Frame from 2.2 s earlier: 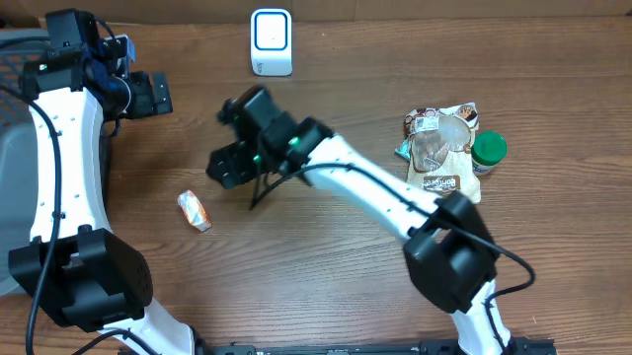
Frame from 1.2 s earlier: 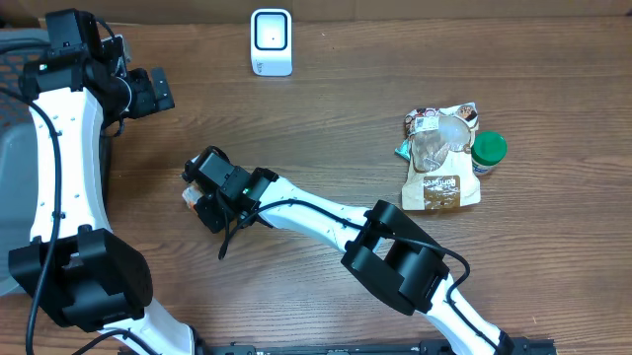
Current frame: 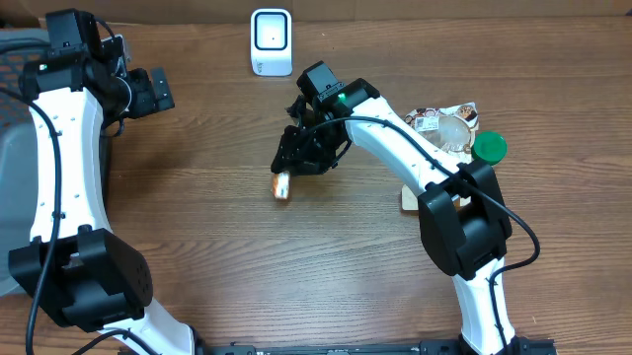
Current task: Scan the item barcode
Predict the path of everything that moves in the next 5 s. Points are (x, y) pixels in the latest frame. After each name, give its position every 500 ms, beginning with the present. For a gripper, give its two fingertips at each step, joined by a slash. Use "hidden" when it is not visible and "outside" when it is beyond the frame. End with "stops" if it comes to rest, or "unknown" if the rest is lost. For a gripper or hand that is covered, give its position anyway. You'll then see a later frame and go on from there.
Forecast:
small orange and white packet: (281, 183) (301, 189) (301, 189) (301, 189) (301, 189) (300, 189) (294, 188) (287, 166) (312, 103) (315, 102) (308, 144)
robot's right gripper: (277, 171)/(292, 173) (316, 170)/(331, 168) (350, 147)/(361, 146) (334, 146)/(346, 146) (322, 181)/(334, 181) (309, 190)/(320, 189) (311, 195)/(312, 195) (301, 166)/(301, 166) (331, 118)/(331, 118) (330, 118)/(330, 118) (323, 163)/(323, 164)

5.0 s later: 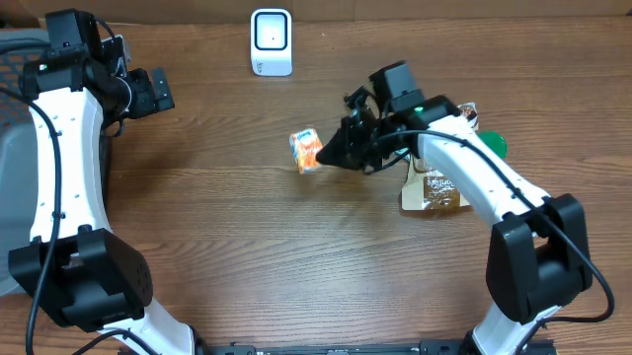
small orange and white packet: (306, 150) (327, 57) hidden (280, 21) (278, 33) hidden (321, 76) (365, 125) (391, 155) stops
robot's right gripper: (322, 162)/(322, 162) (341, 62)/(342, 62) (292, 10)/(292, 10) (291, 41)/(291, 41) (287, 34)/(287, 34) (292, 37)/(292, 37) (366, 121)/(366, 121) (401, 158)/(404, 158) (403, 135)/(428, 137) (442, 126)/(507, 135) (487, 131)/(557, 150)

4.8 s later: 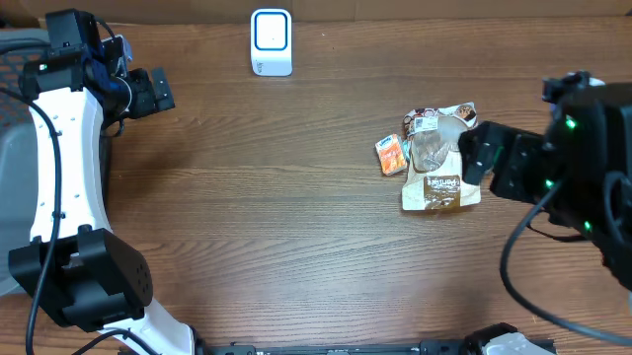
robot's left gripper: (124, 113)/(171, 97) (124, 113)/(171, 97) (124, 113)/(171, 97) (124, 113)/(171, 97) (124, 113)/(171, 97) (124, 113)/(171, 97) (124, 113)/(171, 97) (160, 83)/(218, 79) (169, 105)/(231, 112) (160, 180)/(218, 184) (166, 206)/(219, 206)
robot's right gripper: (466, 146)/(534, 159) (494, 110)/(558, 128) (463, 161)/(514, 165) (441, 199)/(486, 197) stops

